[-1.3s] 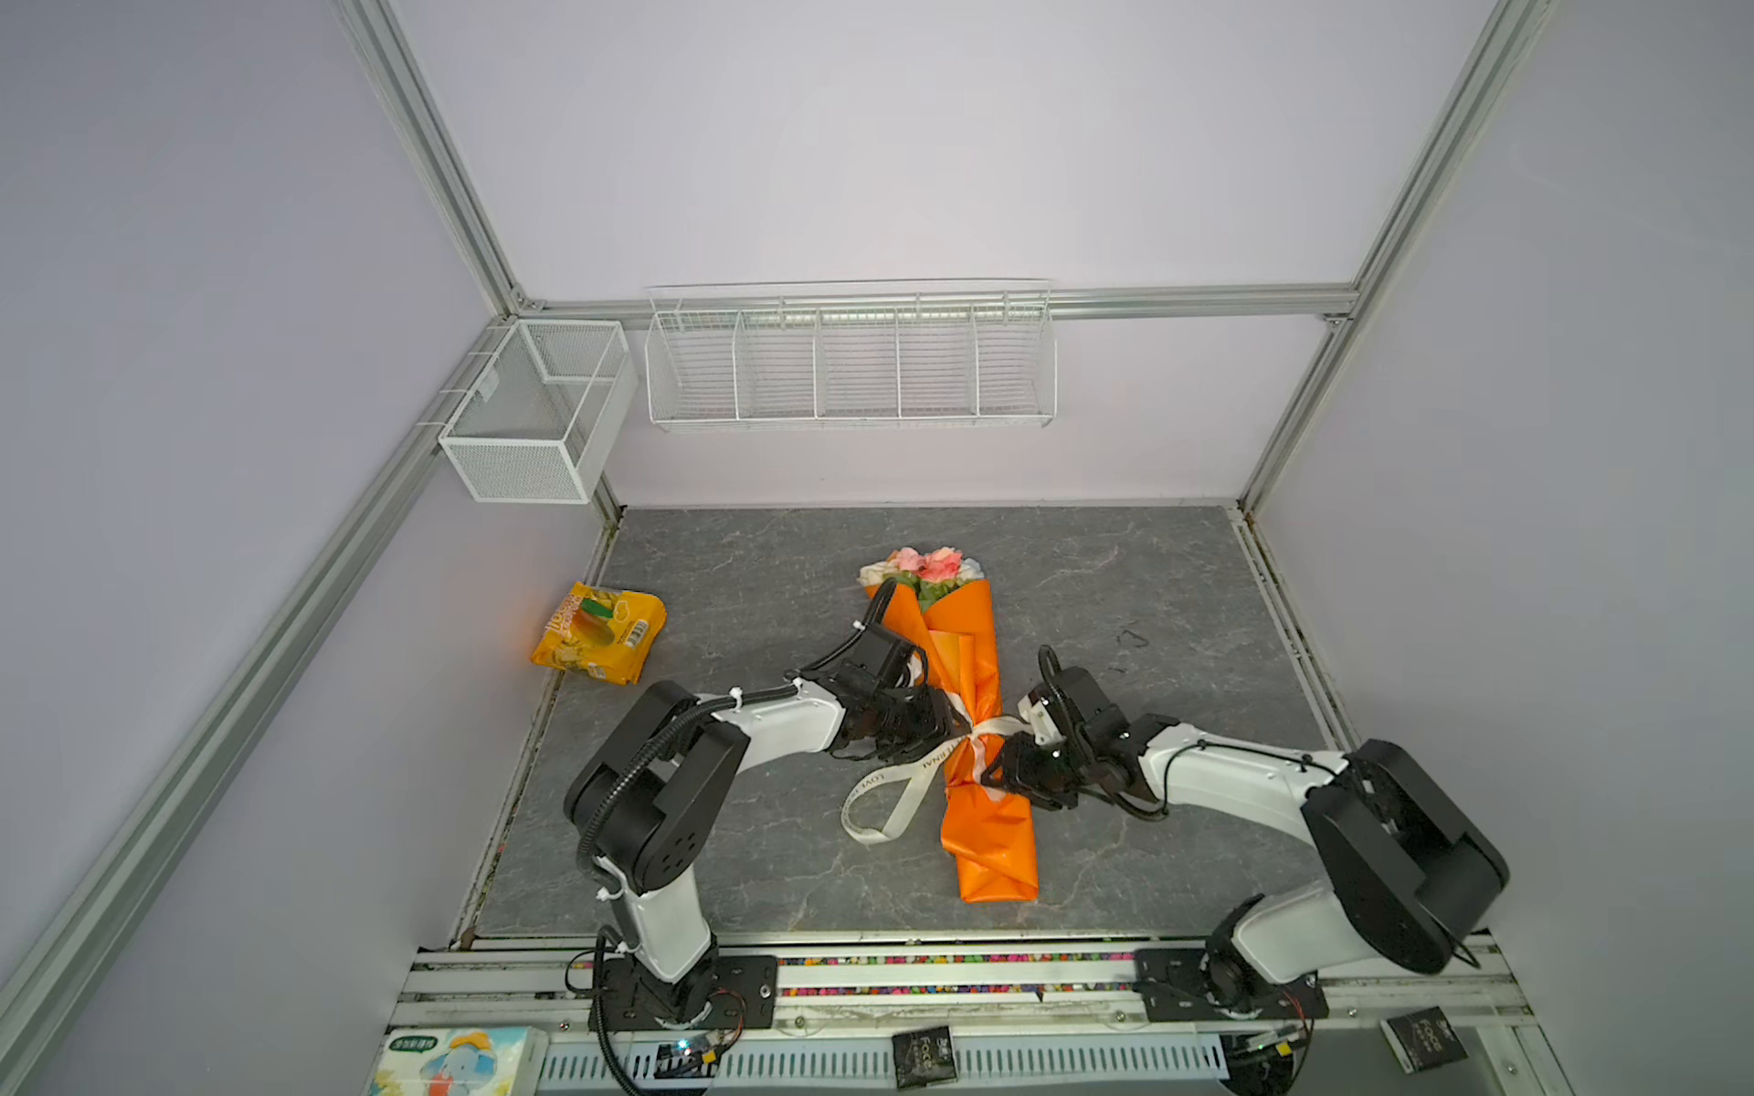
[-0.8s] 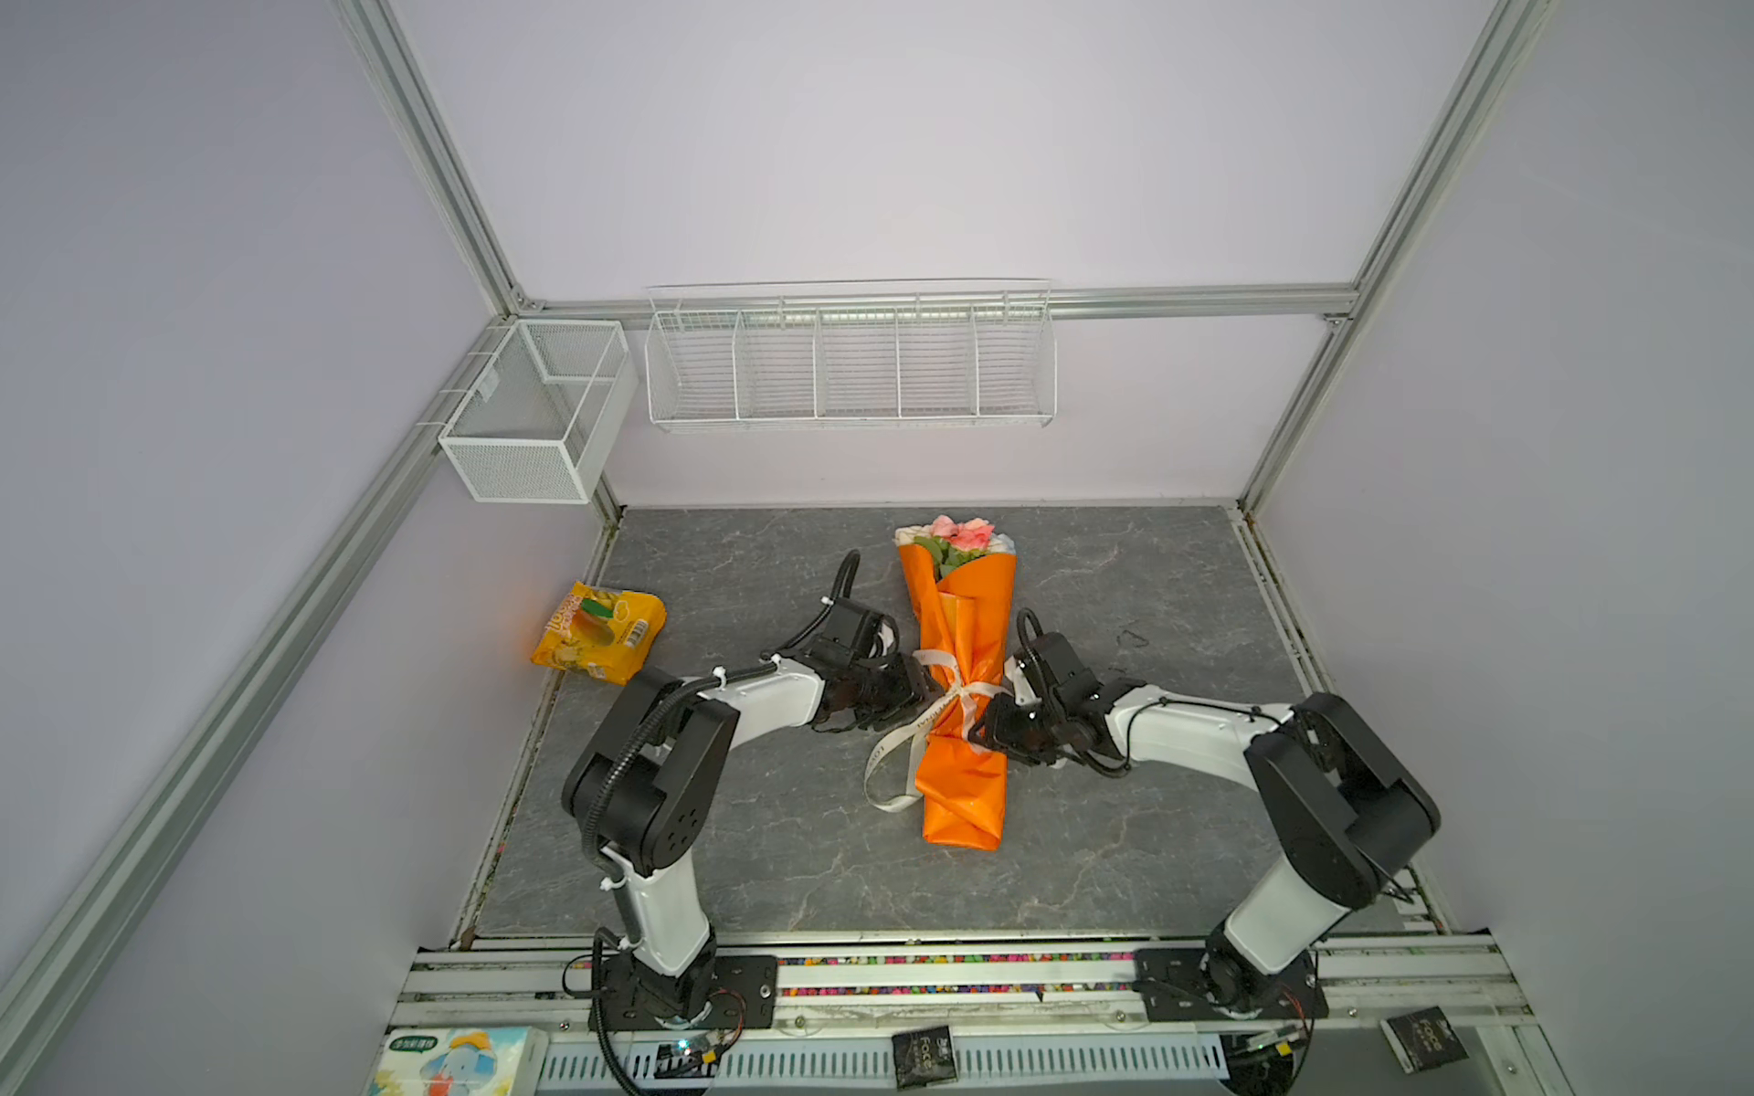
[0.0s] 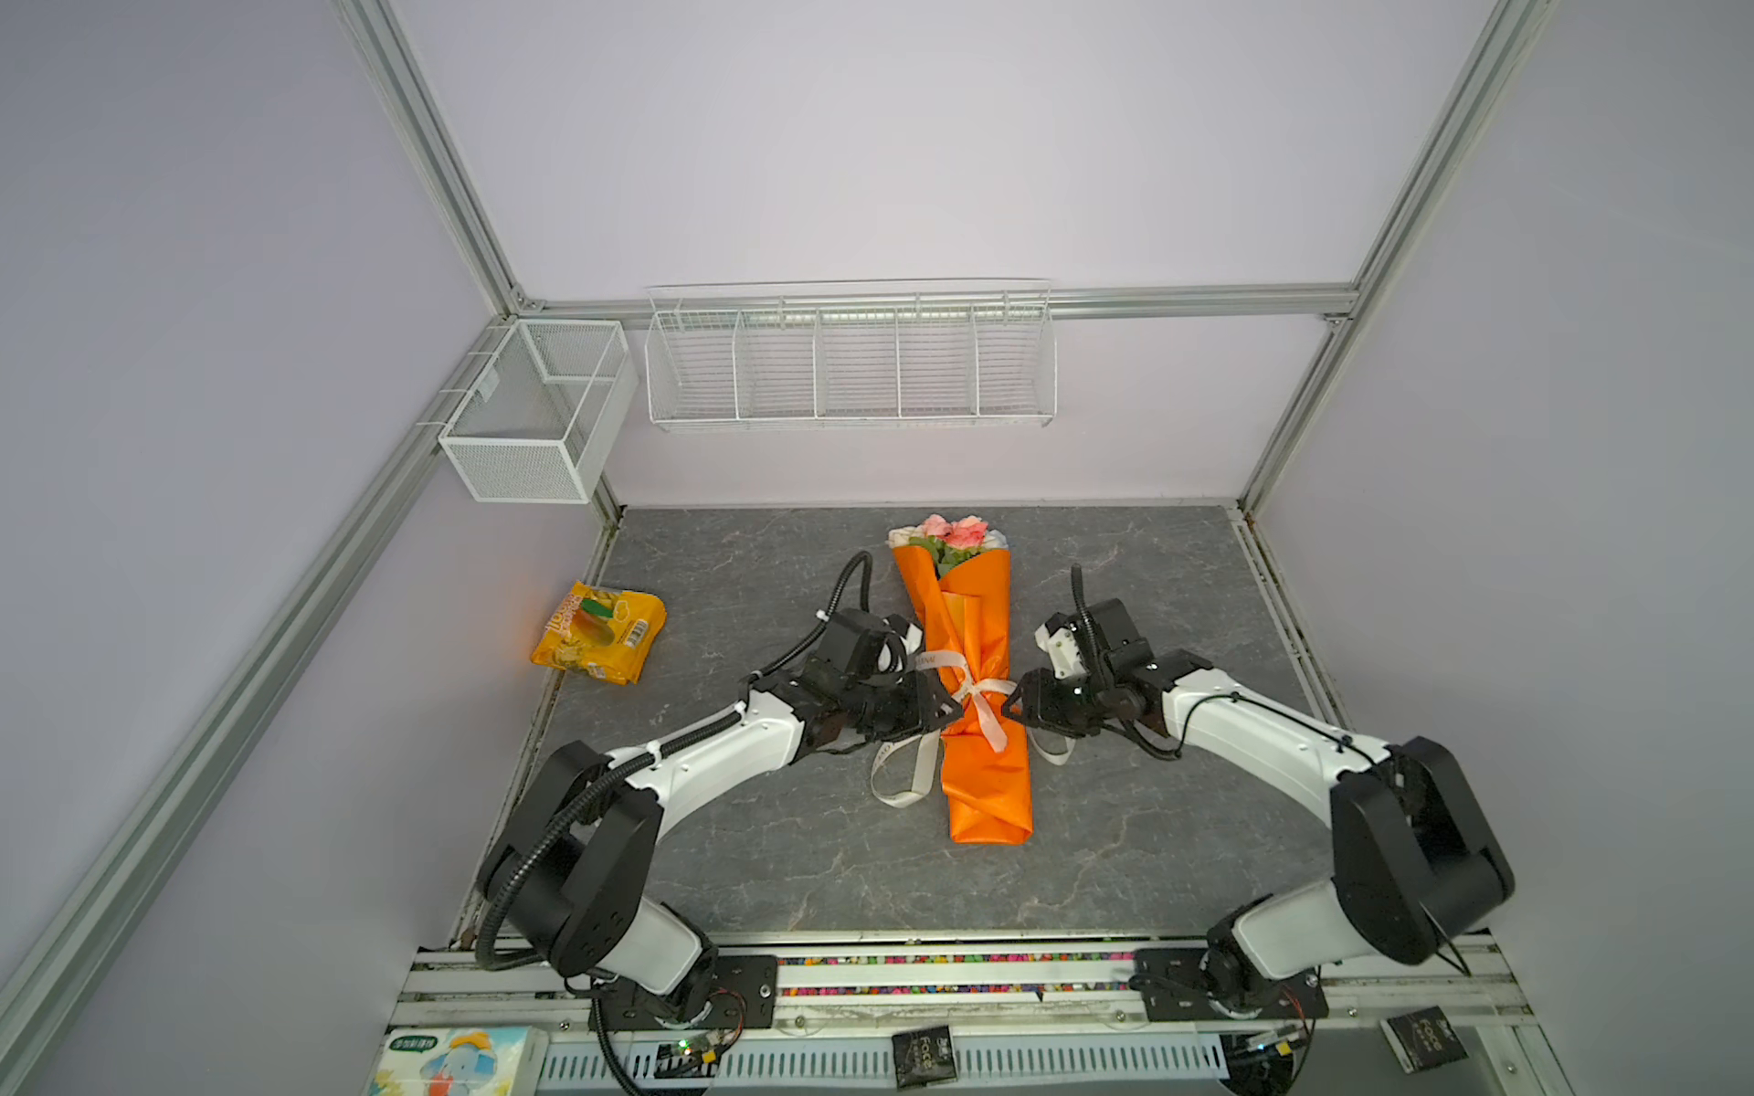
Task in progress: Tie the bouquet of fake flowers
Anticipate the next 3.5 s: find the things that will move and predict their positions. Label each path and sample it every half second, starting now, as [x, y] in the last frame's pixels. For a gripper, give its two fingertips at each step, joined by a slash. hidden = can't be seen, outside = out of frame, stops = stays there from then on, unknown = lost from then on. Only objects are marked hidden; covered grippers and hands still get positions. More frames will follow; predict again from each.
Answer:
left gripper: [962, 707]/[956, 718] [964, 737]/[958, 746] [964, 743]/[958, 751] [962, 743]/[956, 751] [959, 740]/[954, 751] [877, 652]/[869, 680] [749, 657]/[757, 684] [729, 668]/[737, 698]
right gripper: [1003, 704]/[1006, 715] [985, 712]/[989, 723] [977, 710]/[985, 726] [976, 723]/[987, 748] [981, 723]/[992, 748] [1110, 647]/[1110, 677] [1153, 674]/[1151, 700] [1137, 672]/[1134, 702]

